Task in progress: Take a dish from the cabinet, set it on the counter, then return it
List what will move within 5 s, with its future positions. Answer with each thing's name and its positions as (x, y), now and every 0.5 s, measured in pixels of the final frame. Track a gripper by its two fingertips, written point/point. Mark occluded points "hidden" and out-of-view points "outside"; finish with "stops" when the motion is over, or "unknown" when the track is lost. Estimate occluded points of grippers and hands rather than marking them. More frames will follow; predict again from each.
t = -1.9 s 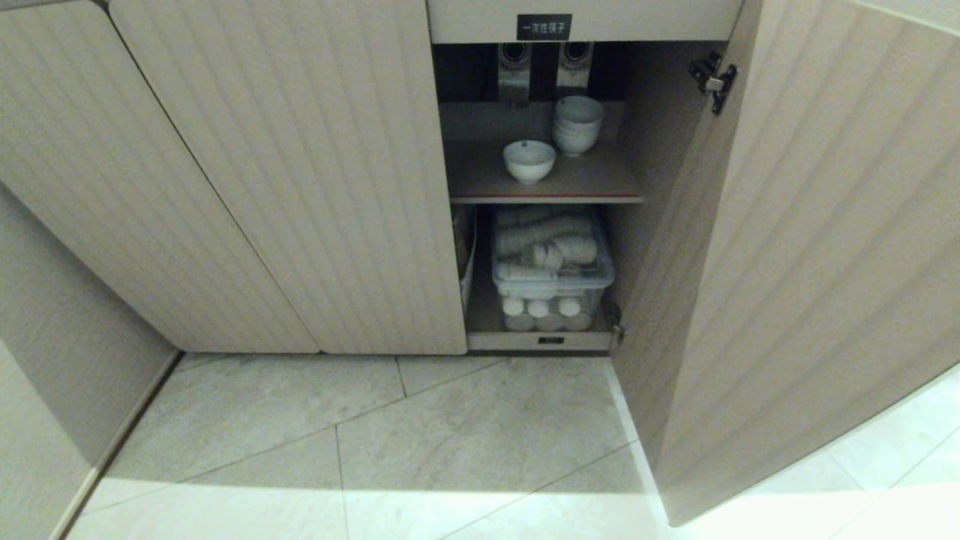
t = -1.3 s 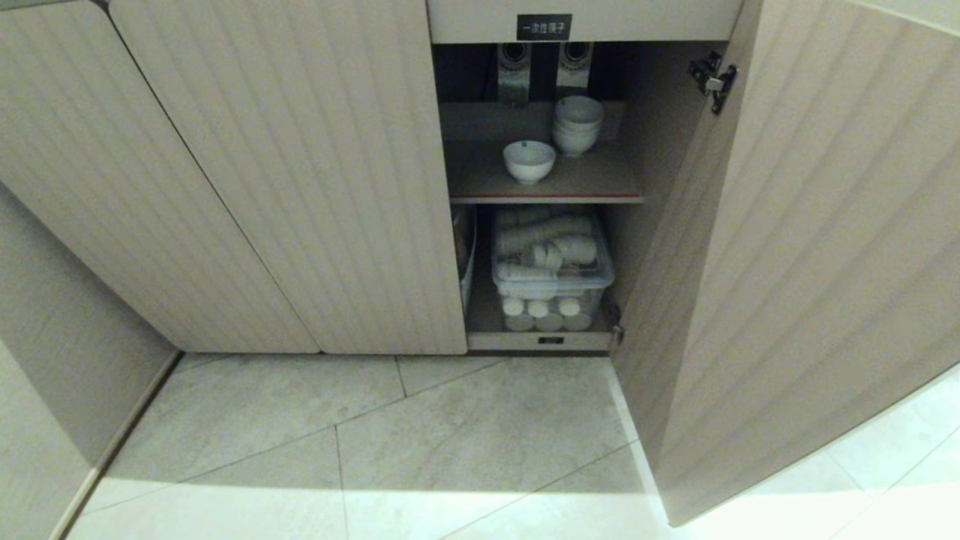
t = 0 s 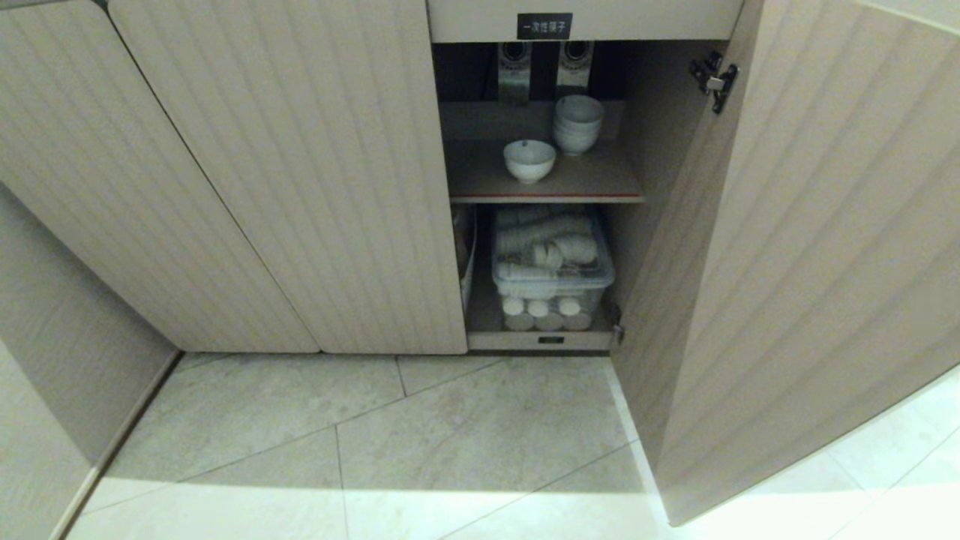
ribbed beige cabinet door: (797, 245) (797, 245) (797, 245) (797, 245) (797, 245) (791, 240) (782, 234) (777, 229) (768, 228) (734, 223) (678, 218)
robot's right gripper: outside outside outside outside outside outside (951, 191)/(954, 191) (867, 193)/(869, 194) (822, 178)/(824, 178) (765, 179)/(767, 179) (716, 164)/(718, 164)

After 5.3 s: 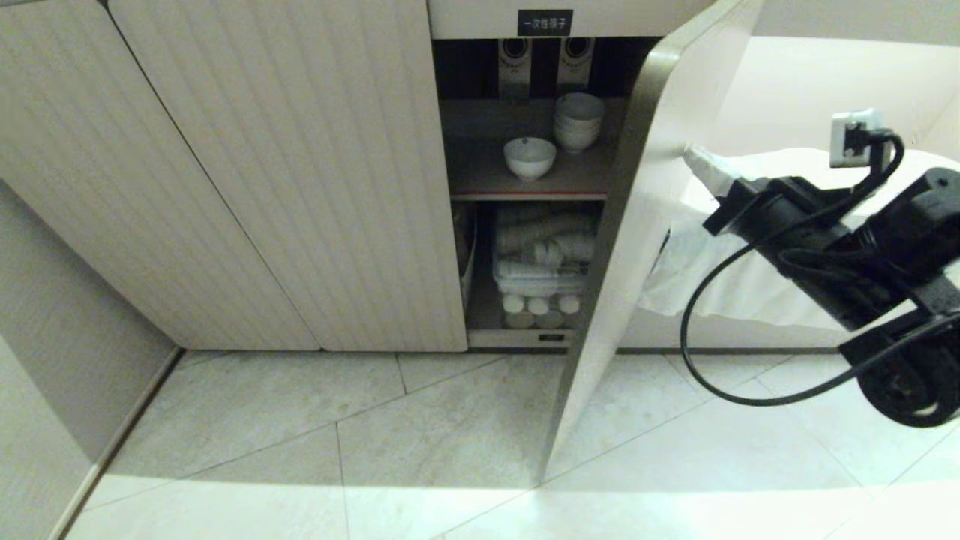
ribbed beige cabinet door: (641, 214) (612, 200) (597, 192) (582, 183) (576, 177) (574, 174) (572, 171) stops
robot's right gripper: (688, 155)/(690, 155) (652, 156)/(654, 156) (639, 156)/(641, 156) (636, 163)/(638, 163) (645, 169)/(647, 169) (678, 178)/(680, 178) (791, 206)/(794, 206) (934, 273)/(938, 274) outside outside outside

